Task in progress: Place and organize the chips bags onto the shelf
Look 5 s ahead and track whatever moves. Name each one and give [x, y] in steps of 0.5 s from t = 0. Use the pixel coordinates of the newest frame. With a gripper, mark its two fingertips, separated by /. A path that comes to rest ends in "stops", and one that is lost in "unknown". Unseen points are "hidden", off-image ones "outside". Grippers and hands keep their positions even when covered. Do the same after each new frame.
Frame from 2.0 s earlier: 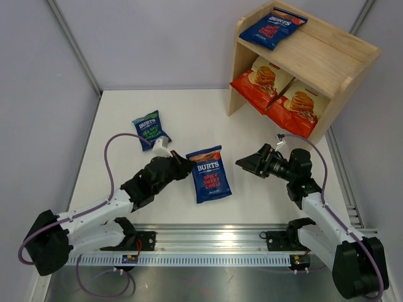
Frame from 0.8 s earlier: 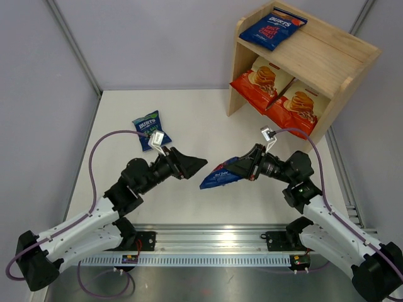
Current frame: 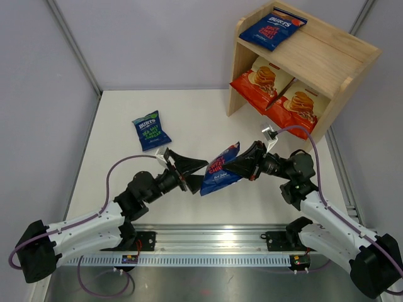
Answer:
blue Burts spicy sweet chilli chips bag: [222, 171] [222, 172] [225, 170] [227, 166] [224, 160] [232, 167] [237, 167] [233, 161] [237, 150] [247, 143] [253, 89]
robot's left gripper: [210, 176]/[207, 161] [215, 177]/[210, 160] [208, 162]/[208, 161] [209, 153]/[209, 153] [204, 150]/[204, 150] [214, 158]/[214, 158] [224, 155]/[223, 171] [231, 169]/[231, 170] [234, 157]/[234, 158] [237, 152]/[239, 164] [197, 138]/[209, 146]
robot's right gripper: [223, 165]/[223, 165] [222, 166]/[222, 166] [227, 173]/[227, 172] [231, 179]/[231, 174] [229, 173]/[229, 165] [230, 169]/[229, 167] [235, 170]/[235, 168] [237, 174]/[235, 161] [236, 172]/[235, 166] [242, 166]/[242, 163] [245, 120]/[246, 119]

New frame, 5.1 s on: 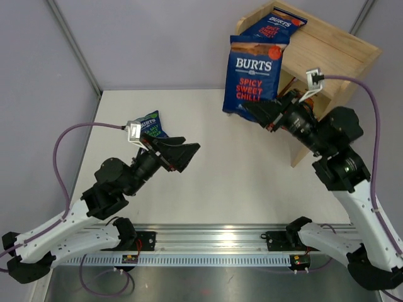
blue Burts spicy sweet chilli chips bag: [254, 77] [299, 40] [309, 40] [303, 47] [304, 49] [304, 51] [303, 49] stops
robot's left gripper: [185, 138]/[198, 143] [159, 153]/[177, 158] [148, 161]/[167, 168] [146, 164]/[165, 171] [147, 166]/[165, 174] [150, 167]/[168, 175] [149, 168]/[167, 177] [142, 168]/[163, 172] [139, 165]/[163, 163] [121, 153]/[140, 141] [126, 147]/[139, 133]
robot's right gripper: [244, 102]/[246, 102] [288, 52]/[289, 55] [298, 45]/[298, 49] [301, 28]/[303, 54] [298, 39]/[309, 62] [304, 49]/[318, 68] [306, 60]/[311, 66] [303, 54]/[306, 59] [307, 46]/[325, 64] [312, 50]/[334, 65] [271, 116]/[278, 114]

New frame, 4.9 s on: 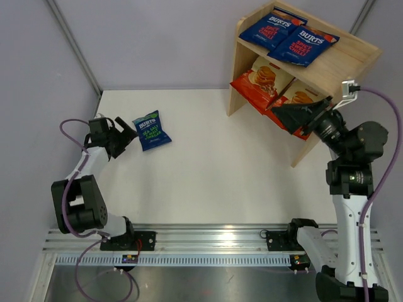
blue Burts sea salt and malt vinegar chips bag: [151, 130] [151, 130] [152, 131] [162, 133] [186, 132] [218, 135] [235, 144] [238, 143] [238, 139] [241, 130] [246, 133]
robot's left gripper: [125, 148]/[138, 134] [132, 136]/[142, 124] [137, 128]/[143, 122] [147, 125]/[147, 125] [178, 116]/[178, 116] [209, 120]/[209, 120] [223, 129]/[223, 129] [219, 140]/[219, 157] [228, 156]/[228, 159] [234, 146]/[233, 148] [240, 150]/[239, 152]
robot's right gripper: [274, 108]/[283, 105] [255, 150]/[256, 142] [254, 158]/[254, 148] [251, 154]/[254, 147] [225, 153]/[232, 155] [226, 159]/[234, 152] [236, 160]/[238, 157] [239, 159]/[239, 156] [239, 159]/[240, 155] [245, 163]/[246, 157] [251, 152]/[250, 148]

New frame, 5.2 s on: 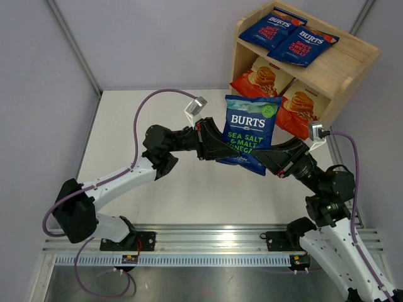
blue Burts sea salt and malt vinegar chips bag: [248, 133] [273, 105] [301, 72] [330, 39] [331, 44] [330, 50] [330, 56] [330, 58] [333, 59] stops
robot's left gripper: [241, 150]/[240, 152] [219, 129]/[227, 133] [185, 147]/[199, 152] [165, 167]/[181, 178] [162, 171]/[179, 181] [163, 173]/[180, 183] [164, 174]/[181, 183] [164, 174]/[181, 183] [164, 174]/[181, 183] [149, 166]/[170, 172] [125, 159]/[149, 160]
robot's right gripper: [252, 149]/[252, 147] [263, 116]/[264, 116] [312, 37]/[315, 41] [322, 42]/[324, 47] [330, 43]/[335, 54] [340, 45]/[352, 60] [333, 47]/[341, 54] [320, 46]/[327, 51] [323, 51]/[334, 57] [315, 40]/[335, 52] [290, 113]/[312, 117]

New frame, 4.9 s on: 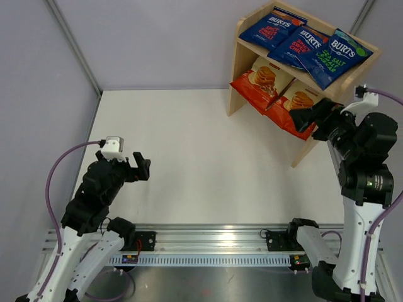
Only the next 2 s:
robot's left gripper: [125, 159]/[149, 160] [121, 158]/[146, 159] [115, 160]/[140, 159] [113, 160]/[138, 159] [112, 160]/[137, 158]
robot's right gripper: [292, 110]/[313, 115] [279, 151]/[301, 155] [277, 152]/[299, 156] [280, 149]/[301, 153] [282, 149]/[303, 153]

